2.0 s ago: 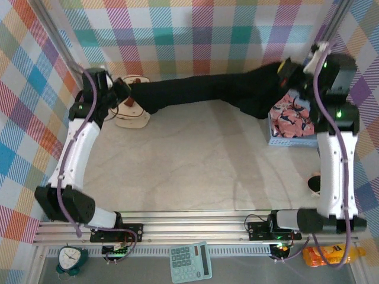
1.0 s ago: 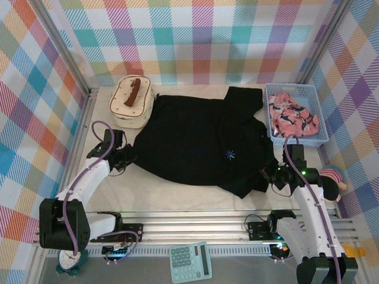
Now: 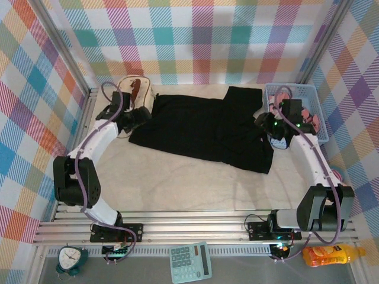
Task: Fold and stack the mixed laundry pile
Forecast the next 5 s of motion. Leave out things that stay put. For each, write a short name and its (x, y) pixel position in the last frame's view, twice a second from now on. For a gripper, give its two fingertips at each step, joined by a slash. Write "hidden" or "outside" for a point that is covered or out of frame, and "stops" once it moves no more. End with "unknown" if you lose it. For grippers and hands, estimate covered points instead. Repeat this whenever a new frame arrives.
black T-shirt: (209, 128) (209, 128) (209, 128) (205, 130) (205, 131) (205, 139) (200, 149) (200, 149) (200, 149) (201, 148) (203, 146)
robot's left gripper: (135, 124)/(148, 116) (155, 140)/(162, 135) (154, 134)/(161, 131) (149, 137)/(159, 133) (162, 139)/(175, 135) (156, 159)/(168, 154) (148, 158)/(167, 149) (146, 152)/(165, 143) (137, 149)/(155, 139) (133, 150)/(152, 140) (133, 159)/(151, 150)
robot's right gripper: (258, 121)/(265, 127) (257, 155)/(266, 160) (267, 165)/(267, 165) (271, 161)/(275, 161) (231, 152)/(237, 153) (237, 167)/(243, 169) (240, 163)/(247, 167) (228, 169)/(235, 172) (229, 154)/(229, 154) (223, 117)/(233, 123) (238, 159)/(247, 164)

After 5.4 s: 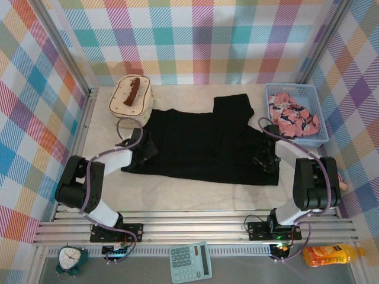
black T-shirt: (205, 145) (203, 149) (203, 149) (203, 149) (203, 149) (203, 149) (199, 148) (194, 147) (193, 147) (196, 155) (197, 159)
cream bag with brown handle: (131, 101) (131, 101) (129, 100) (116, 100) (107, 100) (99, 101) stops
robot's left gripper: (133, 161)/(150, 151) (138, 140)/(155, 129) (161, 108)/(177, 100) (135, 105)/(149, 96) (141, 104)/(157, 95) (154, 120)/(169, 111) (144, 124)/(159, 114) (137, 129)/(152, 119) (146, 130)/(162, 121) (148, 137)/(163, 128) (147, 134)/(163, 124)
robot's right gripper: (258, 163)/(265, 168) (255, 152)/(263, 159) (240, 142)/(247, 147) (238, 144)/(245, 148) (237, 124)/(244, 128) (235, 106)/(244, 110) (242, 131)/(251, 134) (249, 130)/(257, 135) (233, 120)/(240, 123) (240, 138)/(248, 141) (236, 109)/(246, 114)

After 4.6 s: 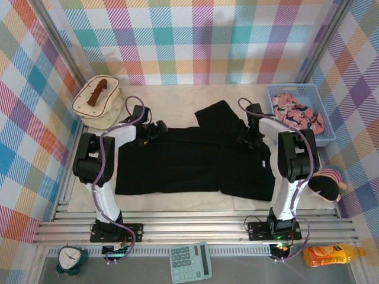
black T-shirt: (197, 157) (197, 159) (197, 158) (197, 158) (197, 157) (198, 156) (197, 154) (198, 159) (198, 166) stops
robot's left gripper: (148, 140)/(164, 131) (147, 130)/(163, 120) (142, 141)/(158, 131) (122, 137)/(138, 126) (120, 128)/(129, 123) (125, 124)/(125, 124) (123, 118)/(123, 118) (121, 126)/(121, 126) (114, 142)/(117, 140) (115, 144)/(130, 134) (133, 142)/(146, 134)
robot's right gripper: (242, 141)/(250, 145) (234, 101)/(244, 105) (222, 103)/(231, 105) (227, 107)/(227, 107) (233, 90)/(234, 91) (232, 91)/(233, 91) (234, 92)/(234, 92) (251, 107)/(251, 107) (258, 142)/(261, 143) (253, 135)/(265, 140) (256, 135)/(263, 137)

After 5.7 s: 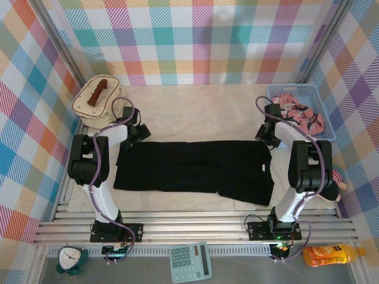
black T-shirt: (197, 169) (198, 169) (198, 169) (198, 154) (197, 149) stops
robot's left gripper: (132, 143)/(145, 135) (131, 143)/(144, 135) (135, 144)/(151, 135) (136, 141)/(151, 132) (134, 135)/(150, 124) (135, 144)/(151, 133) (136, 144)/(152, 133) (135, 146)/(151, 135) (152, 150)/(169, 140) (171, 149)/(189, 142) (165, 145)/(183, 138)
robot's right gripper: (265, 140)/(266, 140) (269, 143)/(270, 144) (248, 144)/(254, 148) (242, 128)/(249, 132) (241, 122)/(251, 127) (233, 134)/(243, 138) (241, 140)/(242, 140) (234, 163)/(242, 167) (246, 155)/(256, 159) (248, 164)/(256, 167) (231, 150)/(239, 154)

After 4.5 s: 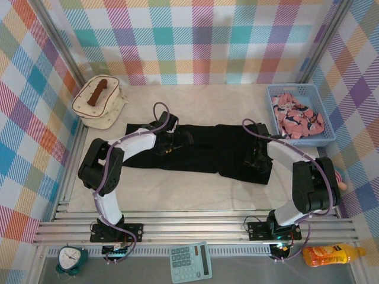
black T-shirt: (199, 150) (199, 150) (199, 150) (199, 150) (199, 150) (198, 152) (196, 156) (195, 151) (190, 146) (188, 146) (191, 142)
robot's left gripper: (171, 149)/(189, 142) (165, 145)/(183, 138) (163, 147)/(181, 140) (159, 147)/(177, 139) (156, 148)/(173, 141) (154, 146)/(172, 139) (154, 143)/(172, 136) (148, 147)/(166, 142) (143, 151)/(162, 144) (151, 151)/(151, 151) (183, 163)/(185, 162)
robot's right gripper: (248, 164)/(256, 167) (231, 150)/(240, 153) (218, 160)/(224, 163) (228, 149)/(234, 151) (231, 155)/(233, 156) (217, 168)/(217, 168) (226, 162)/(240, 166) (233, 144)/(244, 151) (227, 133)/(237, 140) (210, 132)/(219, 137) (201, 106)/(210, 111)

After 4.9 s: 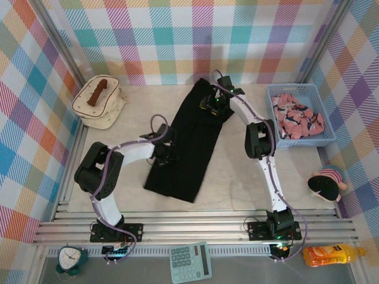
black T-shirt: (189, 141) (198, 146) (198, 146) (199, 145) (200, 144) (200, 144) (200, 144) (199, 144) (198, 144) (196, 144) (194, 144)
robot's left gripper: (175, 160)/(176, 159) (189, 132)/(198, 129) (198, 108)/(203, 106) (182, 110)/(188, 107) (178, 109)/(185, 106) (178, 109)/(185, 106) (177, 109)/(184, 106) (177, 109)/(185, 104) (177, 109)/(185, 104) (175, 108)/(189, 100) (164, 111)/(180, 102)
robot's right gripper: (202, 108)/(211, 113) (210, 111)/(220, 115) (208, 157)/(217, 160) (219, 151)/(228, 154) (214, 170)/(223, 170) (210, 194)/(215, 194) (219, 201)/(219, 201) (211, 187)/(218, 187) (210, 192)/(211, 193) (204, 188)/(213, 188) (223, 176)/(238, 178)

